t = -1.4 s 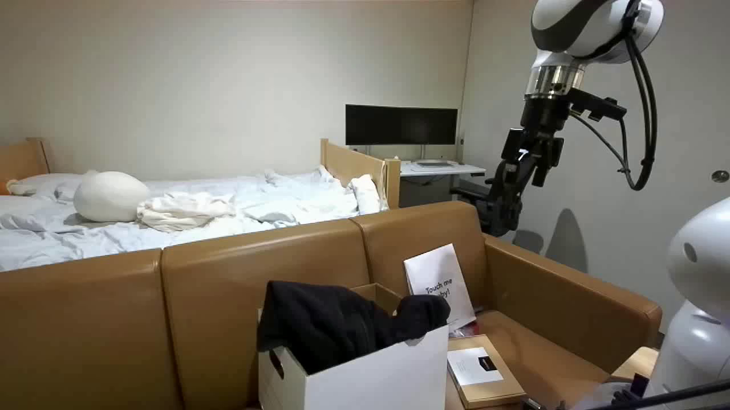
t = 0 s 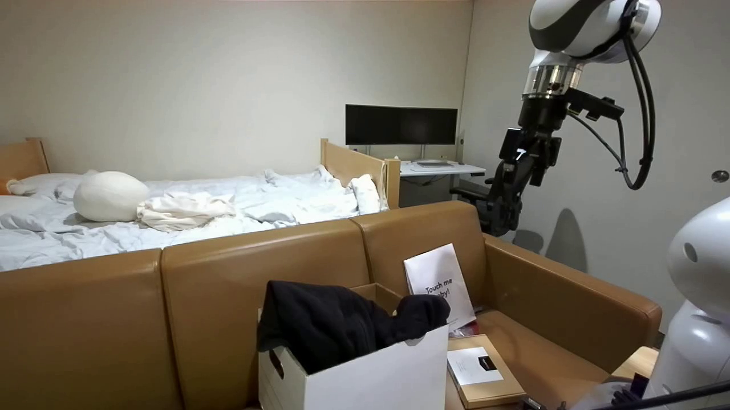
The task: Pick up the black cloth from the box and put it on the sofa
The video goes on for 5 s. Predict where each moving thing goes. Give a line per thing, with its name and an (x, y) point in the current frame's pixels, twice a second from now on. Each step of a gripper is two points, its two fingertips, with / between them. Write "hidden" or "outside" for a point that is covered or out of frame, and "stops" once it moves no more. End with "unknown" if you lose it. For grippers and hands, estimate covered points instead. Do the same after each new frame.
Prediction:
black cloth: (342, 325) (342, 325) (342, 325) (342, 325) (342, 325) (343, 327) (343, 327) (343, 327) (344, 319) (349, 293) (384, 261)
gripper: (534, 186)/(509, 184) (462, 182)/(436, 186) (402, 196)/(374, 202) (389, 199)/(361, 207) (351, 249)/(325, 260) (341, 316)/(319, 331) (338, 317)/(324, 328) (336, 320)/(333, 322) (337, 292)/(336, 293) (351, 234)/(350, 234) (397, 176)/(396, 176)

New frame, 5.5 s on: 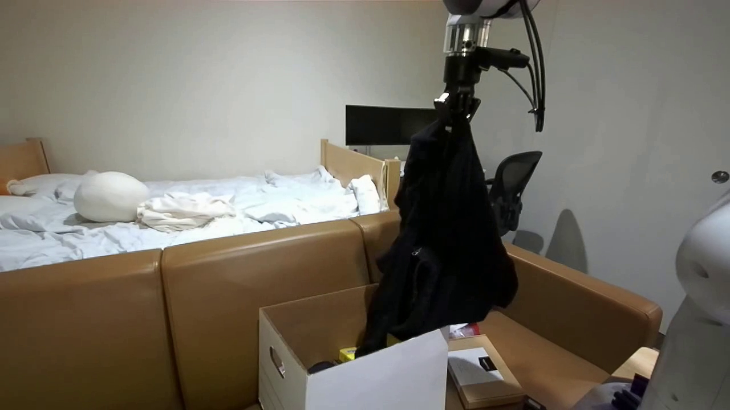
black cloth: (445, 240) (436, 242) (477, 210) (519, 177) (522, 174) (470, 213) (477, 242) (483, 272) (486, 300) (487, 320) (487, 326)
gripper: (454, 142)/(452, 142) (446, 149)/(444, 150) (484, 106)/(481, 106) (525, 61)/(522, 60) (518, 60)/(516, 59) (489, 131)/(487, 130) (506, 180)/(504, 179) (507, 189)/(504, 188) (497, 223)/(494, 222) (505, 259)/(503, 259) (500, 271)/(497, 271)

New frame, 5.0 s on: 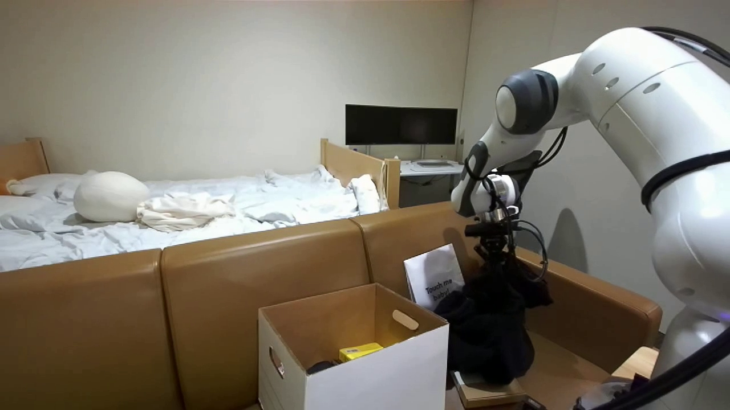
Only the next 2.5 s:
gripper: (500, 271)/(497, 271) (475, 294)/(472, 293) (473, 303)/(460, 301) (507, 293)/(480, 290) (544, 249)/(513, 251) (564, 207)/(533, 216)

